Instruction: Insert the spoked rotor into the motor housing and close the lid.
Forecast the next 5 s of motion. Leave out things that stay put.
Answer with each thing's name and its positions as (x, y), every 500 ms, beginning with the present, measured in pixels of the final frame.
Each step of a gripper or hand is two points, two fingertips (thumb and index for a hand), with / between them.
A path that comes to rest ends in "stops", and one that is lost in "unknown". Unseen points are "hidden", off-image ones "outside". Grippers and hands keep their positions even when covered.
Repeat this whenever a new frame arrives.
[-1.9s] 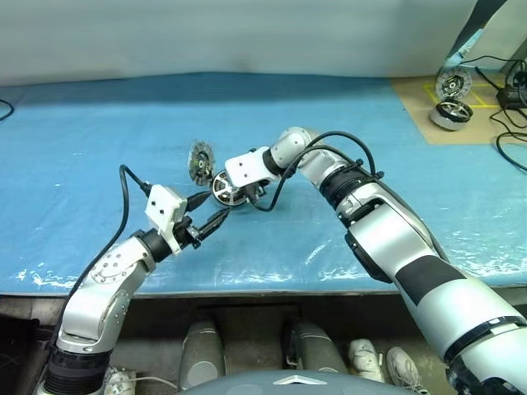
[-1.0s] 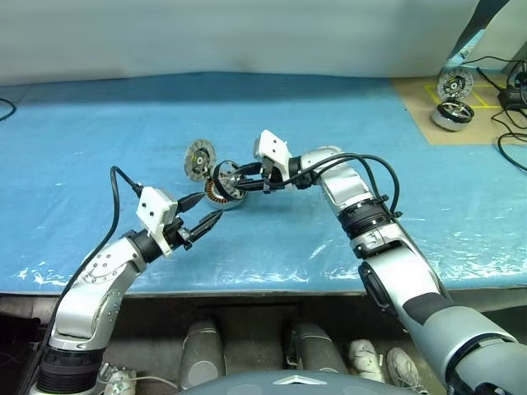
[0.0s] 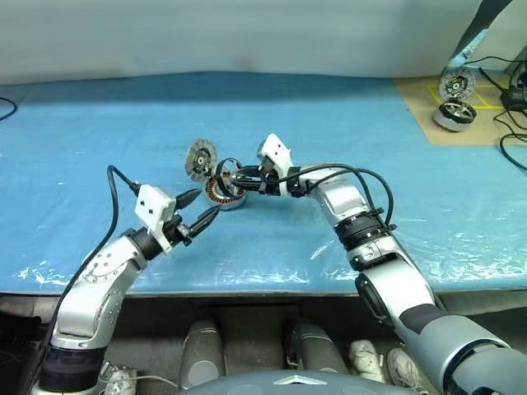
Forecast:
spoked rotor with black rim: (230, 178) (227, 181) (225, 184) (224, 188) (224, 188) (228, 189) (235, 188) stops
round silver motor housing: (225, 191) (225, 191) (225, 191) (225, 191) (225, 191) (228, 191) (235, 191) stops
round silver motor lid: (200, 160) (200, 160) (200, 160) (200, 160) (200, 160) (203, 159) (212, 158) (214, 157) (233, 165) (235, 173) (236, 179)
left gripper: (202, 190)/(221, 206) (201, 199)/(219, 214) (201, 197)/(219, 213) (199, 195)/(218, 210) (185, 190)/(206, 203) (165, 175)/(184, 181) (151, 161)/(166, 160) (205, 141)/(210, 142) (243, 146)/(247, 148) (246, 150)/(250, 152) (236, 157)/(241, 160)
right gripper: (231, 182)/(236, 171) (227, 188)/(233, 172) (221, 188)/(231, 167) (217, 178)/(225, 164) (219, 177)/(224, 174) (233, 183)/(236, 180) (255, 186)/(257, 183) (282, 195)/(285, 192) (287, 195)/(289, 193) (283, 182)/(285, 179) (271, 171)/(273, 168)

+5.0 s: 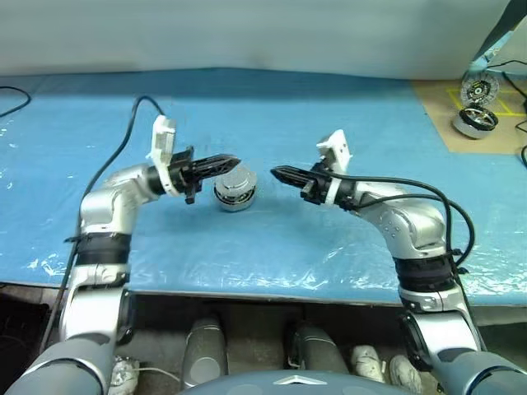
round silver motor lid: (236, 179) (234, 181) (233, 183) (231, 185) (230, 188) (229, 189) (228, 189) (227, 190) (226, 190) (227, 189) (232, 186)
left gripper: (236, 157)/(241, 160) (219, 213)/(223, 216) (216, 217)/(221, 219) (218, 214)/(222, 216) (218, 215)/(222, 218) (224, 215)/(228, 217) (236, 211)/(240, 213) (213, 214)/(217, 216) (192, 205)/(196, 207) (191, 200)/(195, 202) (192, 199)/(196, 201)
right gripper: (271, 171)/(273, 168) (234, 179)/(249, 162) (224, 193)/(241, 167) (223, 195)/(239, 169) (223, 196)/(236, 172) (222, 196)/(235, 173) (221, 196)/(235, 174) (219, 197)/(233, 175) (217, 197)/(233, 176) (217, 195)/(233, 175) (222, 191)/(240, 173)

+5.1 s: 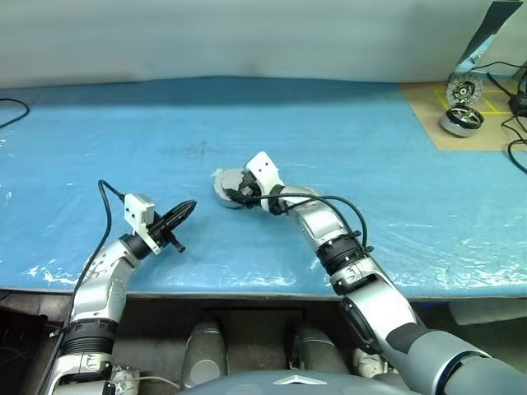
round silver motor housing: (234, 189) (238, 190) (246, 206) (249, 214) (251, 214) (252, 215) (251, 214) (251, 214) (251, 213) (248, 212) (245, 212)
round silver motor lid: (234, 185) (238, 185) (246, 201) (249, 210) (251, 210) (252, 210) (251, 210) (251, 210) (251, 209) (248, 208) (245, 209)
left gripper: (193, 200)/(197, 202) (194, 201)/(198, 203) (199, 199)/(204, 200) (238, 202)/(242, 204) (243, 201)/(247, 203) (244, 204)/(248, 206) (242, 207)/(245, 210) (240, 209)/(244, 211) (239, 208)/(243, 210) stops
right gripper: (224, 190)/(242, 172) (228, 192)/(244, 173) (237, 211)/(250, 187) (241, 221)/(251, 194) (242, 221)/(254, 193) (242, 218)/(255, 187) (251, 205)/(262, 182) (277, 199)/(282, 204) (258, 208)/(263, 214) (248, 210)/(253, 218) (251, 204)/(255, 213)

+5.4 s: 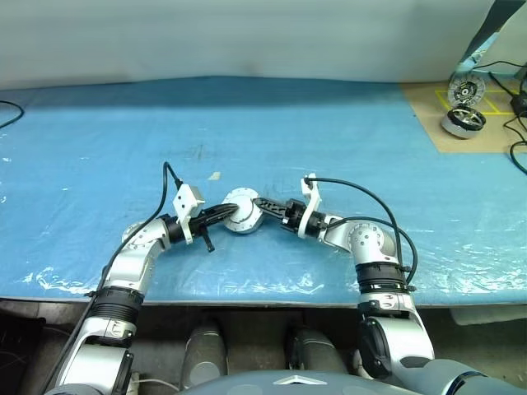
round silver motor housing: (243, 211) (244, 205) (246, 197) (239, 170) (237, 170) (238, 169) (236, 167) (226, 155) (185, 173) stops
round silver motor lid: (243, 209) (244, 201) (245, 192) (239, 166) (237, 166) (238, 165) (236, 165) (226, 152) (185, 169) stops
left gripper: (236, 204)/(239, 207) (219, 191)/(222, 190) (198, 174)/(201, 169) (211, 177)/(209, 168) (237, 171)/(239, 157) (245, 163)/(248, 151) (244, 162)/(247, 151) (233, 149)/(235, 137) (194, 168)/(193, 157) (181, 165)/(179, 154) (137, 144)/(160, 141)
right gripper: (253, 200)/(257, 210) (256, 193)/(259, 203) (259, 184)/(263, 195) (256, 157)/(259, 170) (253, 158)/(257, 169) (254, 156)/(258, 168) (253, 153)/(256, 165) (254, 144)/(258, 162) (262, 170)/(266, 176) (259, 173)/(263, 179) (271, 167)/(291, 167)
human hand: outside outside outside outside outside outside outside outside (517, 248)/(518, 221) (506, 240)/(511, 217) (511, 245)/(517, 222)

